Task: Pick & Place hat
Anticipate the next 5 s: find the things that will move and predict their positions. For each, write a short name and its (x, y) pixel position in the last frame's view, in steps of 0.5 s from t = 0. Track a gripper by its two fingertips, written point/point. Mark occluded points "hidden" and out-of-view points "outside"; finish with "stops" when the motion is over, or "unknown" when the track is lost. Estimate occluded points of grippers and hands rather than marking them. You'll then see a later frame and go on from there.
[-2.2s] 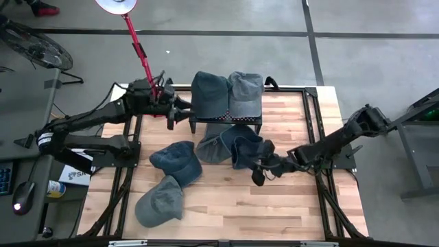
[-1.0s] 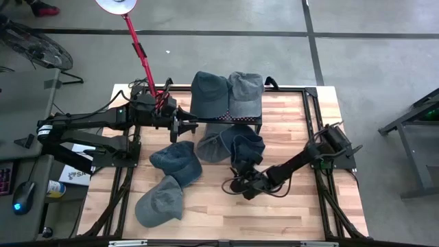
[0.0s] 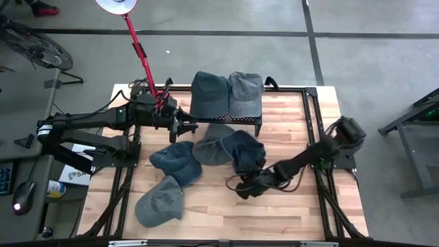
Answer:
blue denim cap: (246, 151) (258, 174) (262, 170) (265, 164) (270, 169) (273, 170) (271, 167) (270, 162) (271, 148) (271, 133) (270, 116)
robot's left gripper: (198, 119)/(199, 126) (201, 120)/(199, 129) (219, 130)/(217, 142) (251, 136)/(249, 149) (266, 144)/(264, 157) (271, 150)/(268, 162) (269, 152)/(266, 164) (261, 157)/(258, 166) (258, 163)/(258, 163) (256, 147)/(256, 147) (257, 122)/(257, 122)
robot's right gripper: (235, 173)/(235, 173) (251, 173)/(251, 173) (265, 167)/(265, 167) (278, 169)/(278, 169) (278, 170)/(278, 170) (276, 167)/(276, 167) (274, 166)/(274, 166) (275, 161)/(275, 161) (275, 157)/(274, 156) (296, 133)/(294, 125) (295, 122)/(295, 114)

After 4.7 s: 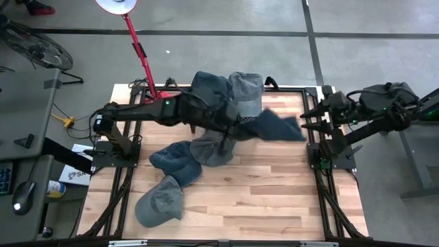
blue denim cap: (271, 128) (269, 108) (268, 96) (268, 97) (268, 98) (267, 102) (265, 104) (261, 101) (254, 106) (252, 114) (248, 117)
robot's left gripper: (257, 134)/(257, 134) (255, 116)/(254, 117) (251, 105)/(251, 105) (243, 91)/(243, 92) (245, 105)/(245, 106) (244, 108)/(243, 108) (244, 105)/(243, 107) (248, 105)/(246, 119) (228, 107)/(227, 121) (220, 99)/(221, 114) (221, 103)/(220, 117)
robot's right gripper: (300, 127)/(298, 118) (290, 119)/(290, 110) (314, 97)/(314, 89) (302, 111)/(302, 102) (268, 116)/(268, 105) (269, 117)/(268, 108) (270, 121)/(270, 120) (274, 116)/(274, 116) (278, 127)/(278, 126) (281, 133)/(281, 132) (278, 136)/(278, 136)

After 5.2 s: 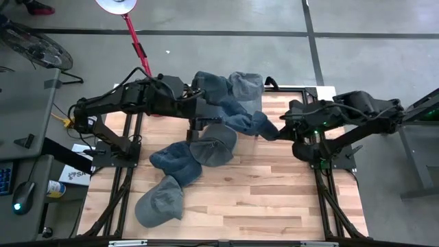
blue denim cap: (244, 119) (239, 115) (239, 115) (239, 114) (238, 128) (226, 112) (215, 103) (208, 102) (206, 99) (206, 97) (206, 95)
robot's left gripper: (223, 107)/(222, 122) (223, 112)/(221, 127) (222, 110)/(220, 125) (222, 110)/(221, 119) (220, 115)/(220, 116) (211, 106)/(211, 106) (202, 92)/(202, 92) (195, 87)/(195, 88) (198, 82)/(198, 82) stops
robot's right gripper: (274, 137)/(274, 136) (271, 134)/(271, 133) (270, 133)/(270, 133) (268, 132)/(268, 132) (268, 135)/(268, 132) (269, 133)/(269, 127) (269, 129)/(269, 122) (269, 127)/(270, 120) stops

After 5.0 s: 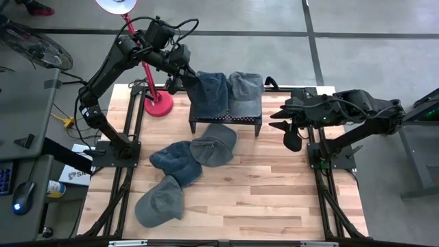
robot's left gripper: (199, 79)/(199, 79) (203, 80)/(203, 80) (206, 74)/(206, 74) (208, 72)/(208, 72) (208, 70)/(208, 71) (205, 55)/(208, 66) (208, 62)/(212, 75) (205, 97)/(210, 109) (198, 126)/(204, 138) (193, 139)/(198, 152) (191, 141)/(196, 153)
robot's right gripper: (269, 123)/(270, 117) (268, 123)/(270, 117) (268, 123)/(270, 117) (269, 121)/(270, 115) (269, 121)/(270, 115) (268, 122)/(270, 116) (268, 125)/(269, 119) (256, 147)/(255, 141) (243, 162)/(241, 157) (240, 170)/(236, 165) (229, 164)/(223, 156)

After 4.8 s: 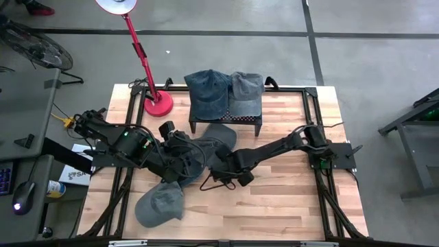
gray baseball cap: (214, 145) (219, 150) (225, 155) (231, 158) (237, 160) (242, 162) (256, 154) (272, 146) (293, 145) (303, 146) (311, 148)
robot's left gripper: (191, 141)/(197, 153) (190, 141)/(195, 153) (189, 141)/(195, 153) (190, 139)/(195, 152) (201, 144)/(205, 157) (216, 144)/(219, 158) (223, 131)/(228, 144) (241, 134)/(243, 146) (256, 125)/(257, 136) (279, 129)/(276, 139) (287, 137)/(280, 147)
robot's right gripper: (233, 167)/(228, 160) (230, 161)/(224, 153) (232, 165)/(232, 164) (242, 193)/(242, 193) (245, 185)/(245, 185) (257, 165)/(257, 165) (273, 148)/(273, 148) (293, 144)/(293, 144) (323, 136)/(323, 136) (349, 135)/(349, 135) (346, 133)/(346, 133)

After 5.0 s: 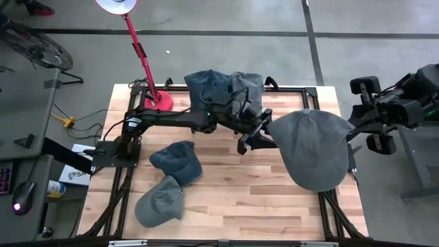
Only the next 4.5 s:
gray baseball cap: (311, 148) (314, 143) (302, 140) (295, 143) (284, 146) (269, 150) (261, 153) stops
robot's left gripper: (287, 137)/(280, 147) (283, 145)/(274, 154) (286, 138)/(279, 147) (284, 143)/(283, 143) (278, 148)/(278, 148) (262, 155)/(262, 155) (259, 157)/(259, 157) stops
robot's right gripper: (346, 133)/(346, 133) (347, 127)/(347, 127) (331, 127)/(331, 127) (323, 123)/(323, 123) (321, 127)/(318, 117) (307, 134)/(304, 120) (288, 139)/(285, 126) (276, 139)/(272, 128) (274, 145)/(269, 134) (278, 138)/(277, 136)

